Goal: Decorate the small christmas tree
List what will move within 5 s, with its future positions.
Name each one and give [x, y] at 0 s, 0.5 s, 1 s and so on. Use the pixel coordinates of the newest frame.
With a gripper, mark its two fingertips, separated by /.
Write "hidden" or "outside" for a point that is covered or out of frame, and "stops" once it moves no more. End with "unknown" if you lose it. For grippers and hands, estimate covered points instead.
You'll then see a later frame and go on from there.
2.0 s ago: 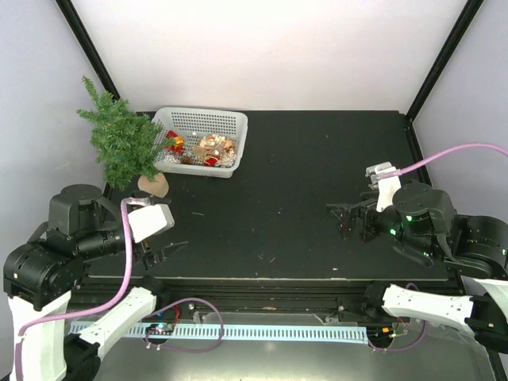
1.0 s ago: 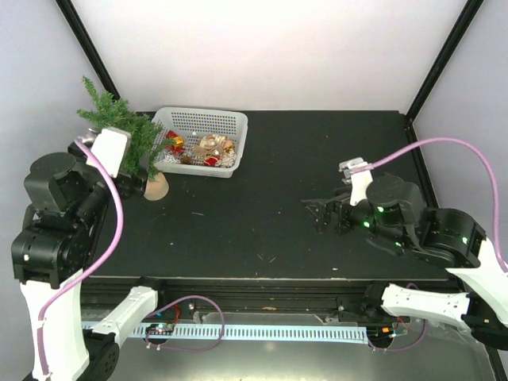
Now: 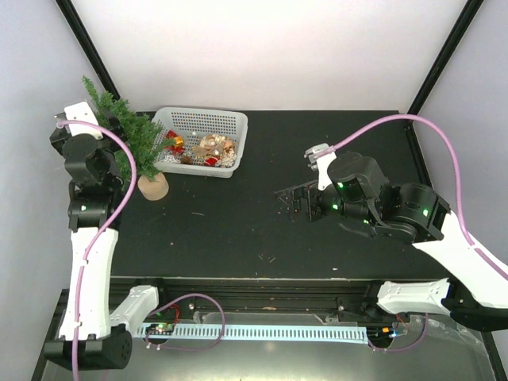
small green christmas tree: [128, 143] [128, 143] [128, 143] [128, 143] [128, 143] [127, 143] [123, 143] [117, 146] [119, 145] stops
left gripper: [102, 111]/[111, 113] [103, 104]/[118, 107] [98, 95]/[114, 98] [86, 85]/[103, 85] [83, 83]/[96, 83] [82, 82]/[94, 83] [77, 73]/[88, 75] [64, 57]/[82, 57] [63, 57]/[90, 58] [66, 63]/[91, 64] [82, 75]/[92, 76]
right gripper: [274, 192]/[277, 198] [271, 196]/[274, 201] [267, 199]/[270, 204] [265, 201]/[268, 206] [261, 201]/[264, 207] [262, 203]/[266, 209] [267, 208]/[270, 214] [269, 209]/[272, 215] [274, 210]/[277, 216] [273, 209]/[276, 215] [266, 206]/[269, 212]

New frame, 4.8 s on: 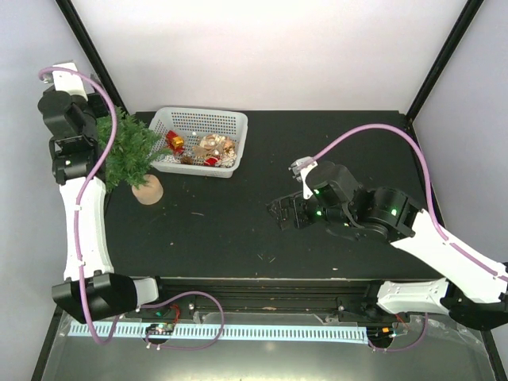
small green christmas tree: [121, 145] [123, 145] [141, 150] [212, 163] [261, 174] [257, 169] stops
white ornament basket: [197, 142] [197, 142] [197, 142] [197, 142] [197, 142] [197, 142] [197, 142] [197, 142] [197, 142] [197, 142] [191, 154]
string of white bulb lights: [200, 145] [200, 145] [200, 145] [200, 145] [200, 145] [200, 145] [200, 145] [200, 145] [200, 145] [200, 145] [195, 158]
left gripper: [81, 75]/[94, 75] [83, 76]/[90, 77] [116, 71]/[120, 74] [195, 85]/[198, 88] [259, 100]/[260, 104] [266, 97]/[275, 111] [239, 65]/[263, 97] [197, 83]/[212, 91] [182, 122]/[185, 131] [184, 137]/[182, 149] [189, 168]/[185, 179]
right gripper: [266, 205]/[269, 210] [267, 209]/[270, 214] [272, 206]/[275, 212] [293, 197]/[295, 202] [313, 195]/[315, 201] [318, 199]/[320, 205] [315, 195]/[317, 201] [319, 200]/[321, 206] [321, 216]/[322, 223] [324, 215]/[325, 221] [319, 213]/[320, 219]

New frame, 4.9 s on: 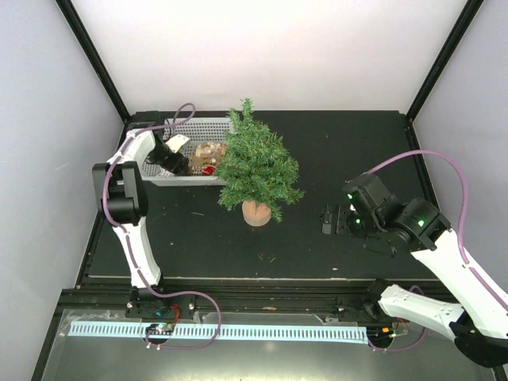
white ornament basket: [191, 152] [188, 173] [185, 188] [185, 188] [185, 188] [186, 190] [186, 193] [185, 197] [183, 202] stops
string of white bulb lights: [195, 155] [191, 177] [187, 193] [187, 193] [187, 193] [188, 195] [188, 198] [187, 202] [185, 206] [186, 208] [182, 209]
left gripper: [190, 164]/[186, 175] [184, 197]/[178, 208] [178, 227]/[171, 239] [163, 185]/[156, 196] [156, 154]/[148, 164] [163, 158]/[156, 167] [172, 169]/[167, 176] [166, 175]/[162, 181] [160, 181]/[156, 187] [157, 179]/[154, 184] [149, 187]/[147, 192]
right gripper: [320, 213]/[321, 219] [316, 215]/[317, 221] [312, 218]/[313, 223] [311, 218]/[311, 224] [314, 225]/[315, 230] [313, 227]/[314, 232] [310, 227]/[311, 232] [308, 226]/[309, 231] stops

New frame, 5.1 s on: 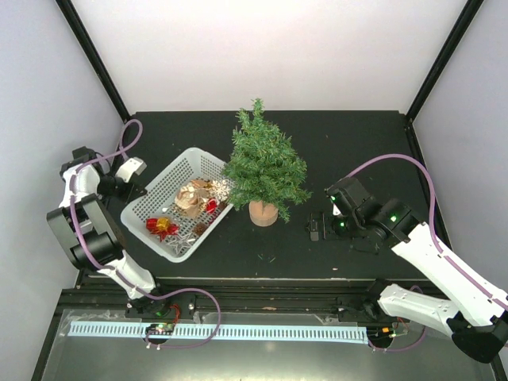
white ornament basket: [179, 205] [166, 209] stops
string of white bulb lights: [180, 210] [165, 213] stops
left gripper: [146, 190]/[144, 194] [126, 205]/[123, 209] [132, 204]/[129, 210] [132, 174]/[129, 182] [152, 156]/[147, 164] [176, 167]/[169, 174] [186, 178]/[177, 185] [188, 180]/[177, 187] [189, 181]/[178, 188] [189, 181]/[179, 188] [181, 184]/[178, 186]
right gripper: [306, 225]/[306, 230] [306, 225]/[306, 230] [306, 225]/[306, 230] [315, 210]/[316, 216] [320, 217]/[321, 223] [324, 219]/[325, 225] [323, 220]/[324, 226] stops

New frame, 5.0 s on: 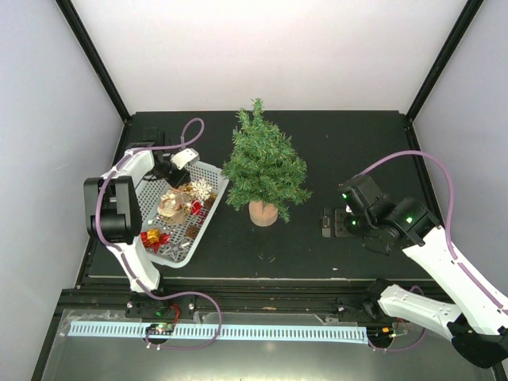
string of white bulb lights: [168, 214] [170, 206] [172, 185] [169, 177] [166, 175] [170, 178] [176, 181] [181, 186] [182, 190] [184, 192] [187, 194]
left gripper: [182, 184]/[179, 187] [171, 176]/[168, 179] [162, 140]/[160, 143] [156, 127]/[154, 130] [149, 124]/[147, 127] [152, 126]/[150, 129] [157, 128]/[156, 131] [164, 130]/[163, 134] [167, 135]/[166, 139] [169, 138]/[168, 142] [170, 144]/[169, 148]
right gripper: [320, 218]/[321, 224] [319, 217]/[320, 222] [320, 215]/[321, 221] [329, 211]/[330, 217] [344, 210]/[346, 217] [306, 201]/[308, 208] [258, 191]/[260, 196] [214, 182]/[215, 186] [208, 190]/[209, 193] [202, 196]/[202, 200] [208, 175]/[191, 205]

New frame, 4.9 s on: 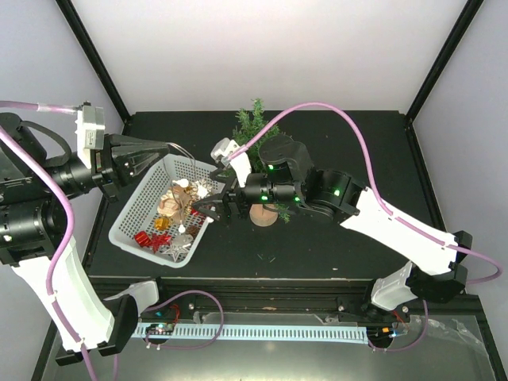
string of white bulb lights: [187, 194] [187, 194] [196, 199] [220, 202] [234, 197] [237, 192] [240, 194] [242, 196] [246, 194] [253, 191] [263, 179]
left gripper: [170, 144]/[169, 148] [171, 144]/[170, 148] [171, 144]/[171, 152] [174, 147]/[184, 172] [175, 173]/[190, 199] [183, 215]/[193, 233] [192, 236]/[199, 247] [198, 242]/[202, 247] [203, 244]/[204, 247] [205, 228]/[205, 231] [202, 195]/[201, 198]
right gripper: [210, 175]/[191, 206] [202, 177]/[187, 203] [208, 169]/[205, 179] [223, 140]/[223, 144] [240, 111]/[240, 116] [247, 104]/[247, 108] [248, 107]/[248, 111] [251, 111]/[251, 116] [255, 114]/[255, 119] [268, 110]/[268, 115] [289, 94]/[287, 99]

